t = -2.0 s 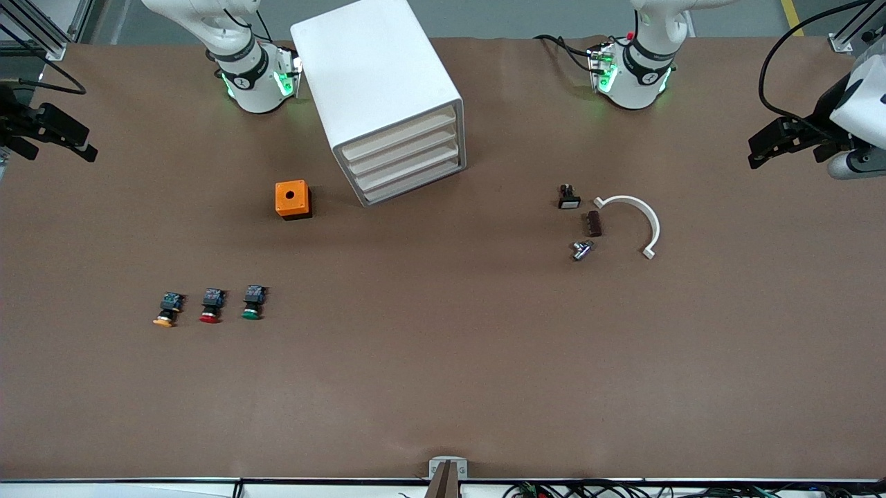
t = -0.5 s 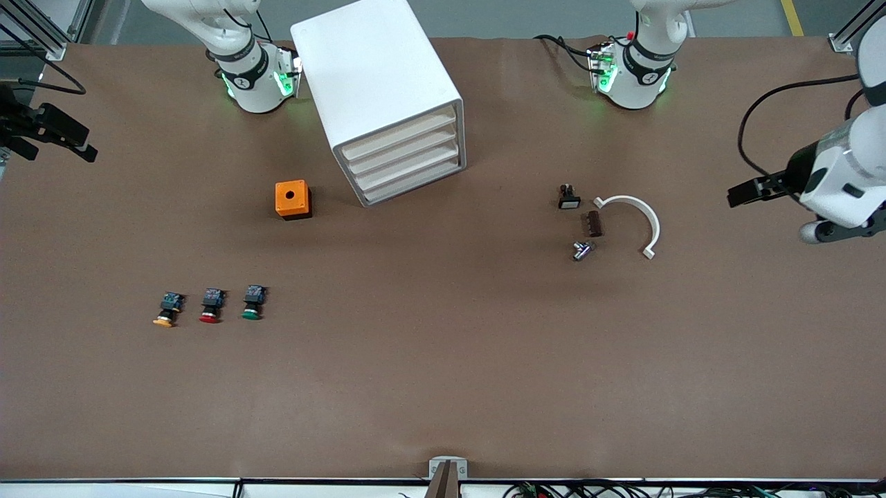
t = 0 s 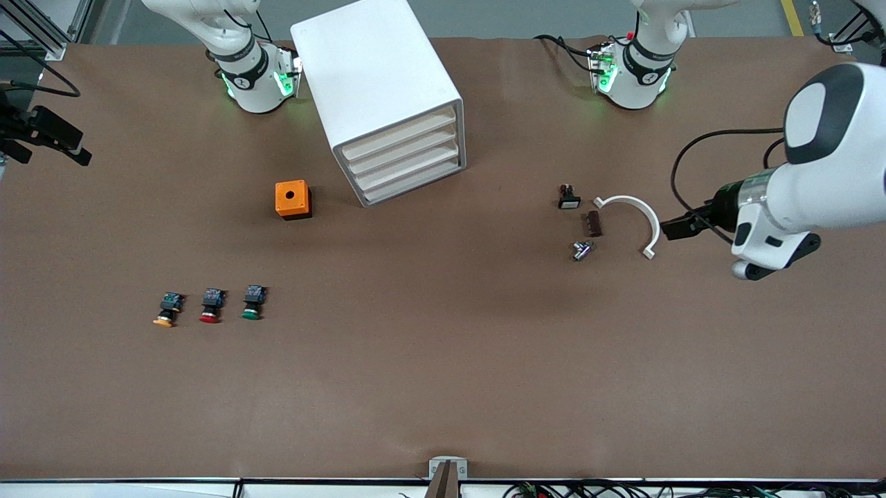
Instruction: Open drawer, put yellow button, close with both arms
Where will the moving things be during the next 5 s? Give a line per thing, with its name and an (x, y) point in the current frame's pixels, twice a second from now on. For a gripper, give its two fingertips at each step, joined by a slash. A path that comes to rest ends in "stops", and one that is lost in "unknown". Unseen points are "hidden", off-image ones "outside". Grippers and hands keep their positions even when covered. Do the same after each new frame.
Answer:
yellow push button: (169, 308) (169, 308) (169, 308) (169, 308) (169, 308) (169, 308) (161, 305) (152, 301) (144, 297) (183, 260) (266, 219)
white cabinet drawer: (379, 86) (379, 86) (379, 86) (379, 86) (379, 86) (379, 86) (383, 96) (388, 106) (392, 116) (413, 158) (415, 167)
robot's left gripper: (662, 228)/(703, 208) (598, 239)/(630, 210) (545, 228)/(569, 191) (488, 203)/(497, 163) (443, 184)/(442, 149) (424, 159)/(417, 132) (412, 142)/(407, 125) (407, 131)/(403, 119) (415, 149)/(414, 146) (444, 195)/(444, 192) (460, 227)/(453, 203)
robot's right gripper: (32, 160)/(87, 162) (56, 211)/(108, 213) (79, 266)/(124, 270) (122, 285)/(159, 291) (148, 292)/(182, 299) (155, 295)/(188, 302) (167, 298)/(181, 301) (161, 295)/(176, 298) (147, 281)/(163, 286) (183, 238)/(200, 247) (281, 196)/(296, 208)

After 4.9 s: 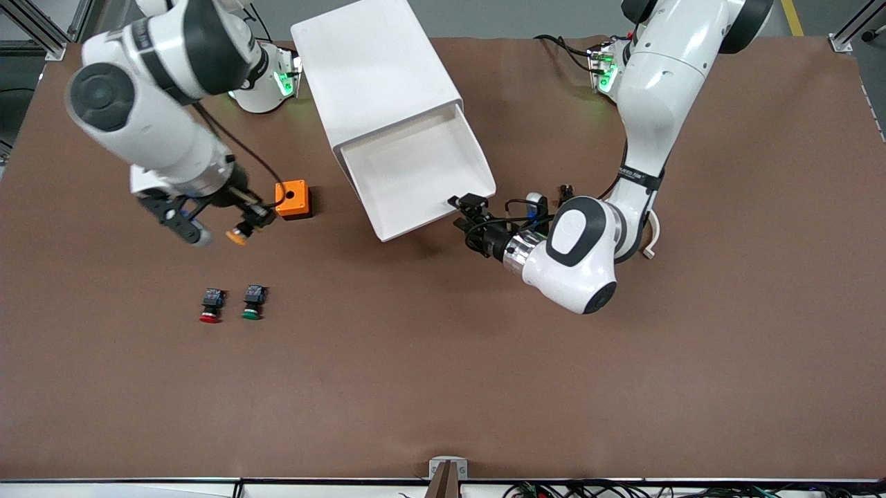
yellow push button: (245, 228) (330, 190) (385, 183) (415, 191) (419, 193) (419, 194) (419, 195) (419, 195) hidden hidden hidden
white cabinet drawer: (415, 167) (415, 167) (415, 167) (415, 167) (415, 167) (415, 167) (415, 167) (410, 157) (390, 114) (379, 86) (379, 86)
robot's left gripper: (454, 219)/(449, 200) (500, 269)/(492, 234) (544, 289)/(539, 249) (566, 292)/(570, 246) (569, 283)/(586, 241) (524, 260)/(550, 224) (465, 251)/(499, 226) (419, 232)/(457, 215) (386, 189)/(425, 178) (375, 168)/(412, 155) (373, 158)/(409, 145)
robot's right gripper: (256, 206)/(271, 218) (343, 170)/(356, 183) (394, 165)/(406, 178) (423, 176)/(433, 190) (420, 173)/(442, 204) (356, 198)/(392, 223) (206, 229)/(254, 242) (88, 237)/(139, 237) (47, 230)/(98, 230) (31, 229)/(84, 230) (12, 209)/(67, 210)

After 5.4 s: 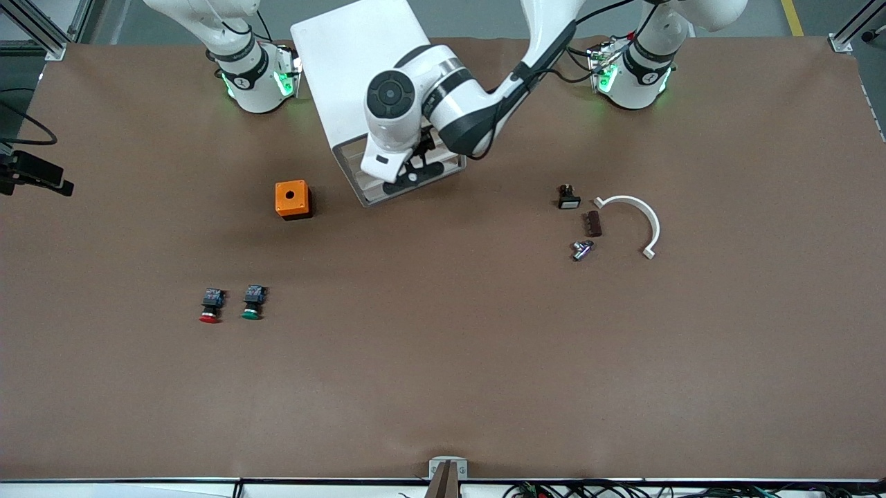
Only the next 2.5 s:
robot's left gripper: (381, 170)/(417, 156) (481, 260)/(516, 233) (595, 289)/(635, 260) (709, 271)/(760, 249) (767, 206)/(825, 193) (733, 160)/(791, 152)
robot's right gripper: (15, 190)/(70, 191) (24, 179)/(79, 179) (3, 161)/(60, 161) (10, 163)/(66, 163) (14, 162)/(69, 162) (24, 161)/(79, 160)

